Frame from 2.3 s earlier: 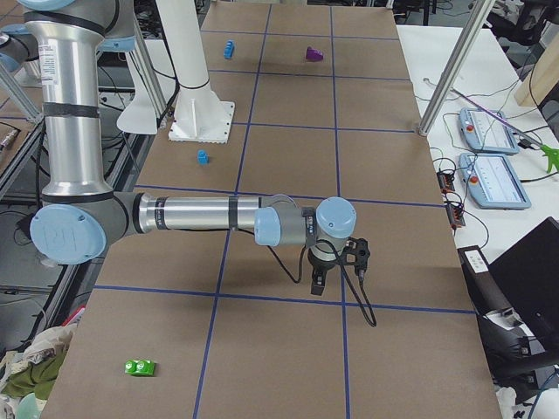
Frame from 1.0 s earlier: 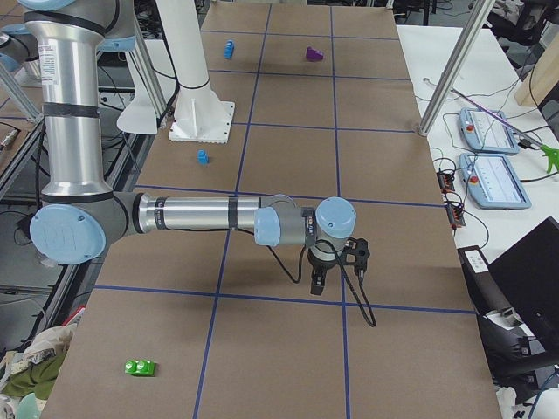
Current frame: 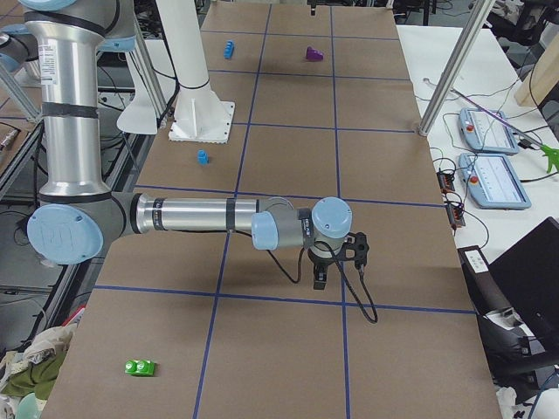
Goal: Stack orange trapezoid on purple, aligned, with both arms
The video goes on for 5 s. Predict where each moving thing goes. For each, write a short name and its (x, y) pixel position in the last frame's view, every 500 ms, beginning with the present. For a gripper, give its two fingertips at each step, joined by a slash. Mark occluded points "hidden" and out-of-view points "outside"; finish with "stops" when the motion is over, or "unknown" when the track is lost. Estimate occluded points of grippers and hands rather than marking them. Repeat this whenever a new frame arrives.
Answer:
purple trapezoid block: (314, 55) (314, 55) (314, 55) (314, 55) (314, 55) (315, 57) (315, 62) (315, 67) (316, 84) (316, 104) (317, 122)
robot's left gripper: (311, 9)/(310, 16) (310, 33)/(311, 40) (309, 44)/(310, 53) (308, 48)/(308, 57) (307, 52)/(307, 58) (307, 54)/(307, 58) (310, 54)/(310, 57) (312, 60)/(312, 63) (302, 90)/(302, 94) (306, 114)/(307, 119) (308, 119)/(308, 124)
robot's right gripper: (319, 254)/(318, 283) (320, 249)/(318, 278) (319, 248)/(318, 277) (319, 248)/(318, 277) (319, 248)/(318, 277) (318, 248)/(318, 277) (318, 248)/(318, 277) (319, 246)/(319, 275) (319, 245)/(319, 274) stops

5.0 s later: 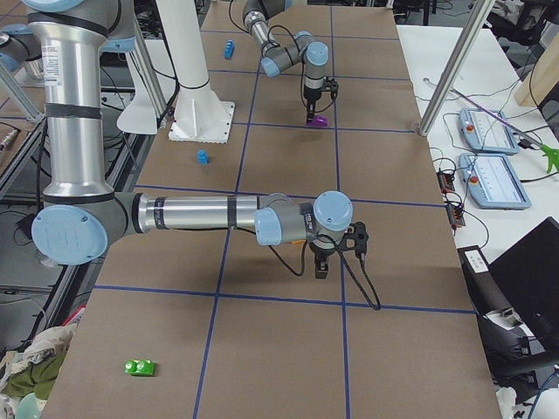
robot's left gripper: (308, 119)/(308, 124) (308, 121)/(307, 126) (306, 122)/(306, 127) (306, 122)/(306, 127) (306, 122)/(306, 127) (307, 121)/(306, 129) (309, 114)/(309, 127) (315, 100)/(315, 111) (314, 85)/(312, 95) stops
robot's right gripper: (319, 242)/(319, 271) (319, 242)/(319, 271) (319, 242)/(319, 271) (318, 242)/(318, 271) (318, 242)/(318, 271) (318, 242)/(318, 271) (319, 240)/(319, 269) (319, 220)/(319, 246) (308, 208)/(313, 231) (298, 215)/(304, 237) (294, 223)/(300, 244)

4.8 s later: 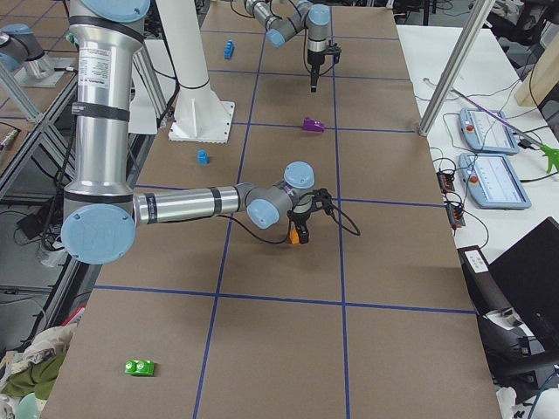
orange trapezoid block: (300, 237) (300, 237) (308, 218) (318, 186) (319, 141) (319, 109) (316, 105) (314, 108) (312, 112) (310, 115) (309, 116)
robot's left gripper: (314, 84)/(312, 94) (314, 84)/(312, 94) (316, 81)/(314, 91) (311, 67)/(308, 77) (307, 55)/(303, 64) stops
robot's right gripper: (295, 221)/(302, 242) (292, 226)/(297, 245) (293, 228)/(296, 236) (313, 186)/(314, 194) (318, 131)/(318, 137) (315, 102)/(313, 107) (312, 103)/(309, 107) (308, 108)/(306, 112) (306, 111)/(304, 116) stops

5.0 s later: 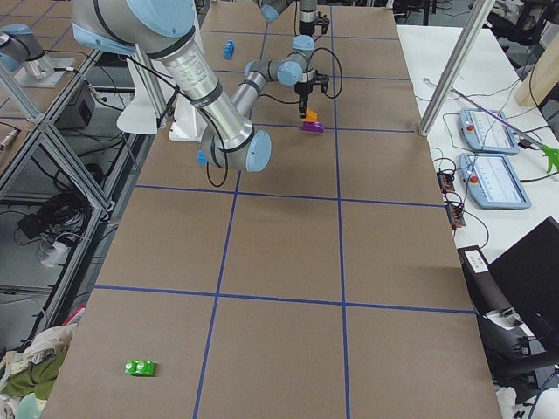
robot's left gripper: (306, 54)/(302, 63) (306, 54)/(302, 63) (306, 54)/(302, 63) (306, 54)/(302, 63) (306, 54)/(302, 63) (306, 54)/(302, 63) (306, 54)/(302, 63) (306, 54)/(302, 64) (307, 52)/(304, 61) (312, 36)/(309, 45) (319, 12)/(315, 18)
robot's right gripper: (304, 114)/(303, 119) (303, 115)/(303, 120) (303, 117)/(302, 121) (303, 117)/(303, 121) (303, 117)/(302, 121) (302, 117)/(302, 122) (302, 116)/(302, 123) (302, 109)/(302, 121) (313, 105)/(311, 119) (326, 142)/(328, 159) (333, 190)/(339, 212)

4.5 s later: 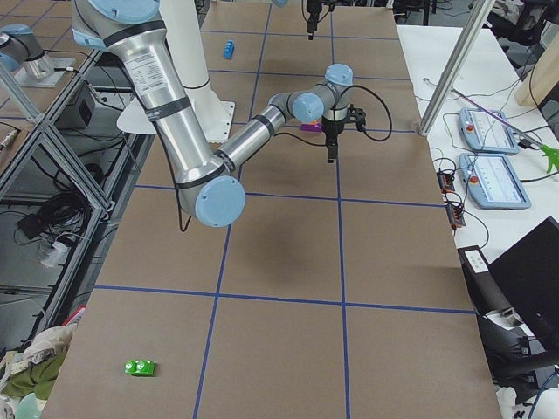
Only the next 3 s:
robot's left gripper: (313, 34)/(309, 42) (320, 10)/(315, 16) outside/(317, 3) outside/(317, 0) stops
robot's right gripper: (328, 146)/(330, 163) (333, 195)/(339, 218) (325, 249)/(332, 278) (318, 267)/(324, 297) stops

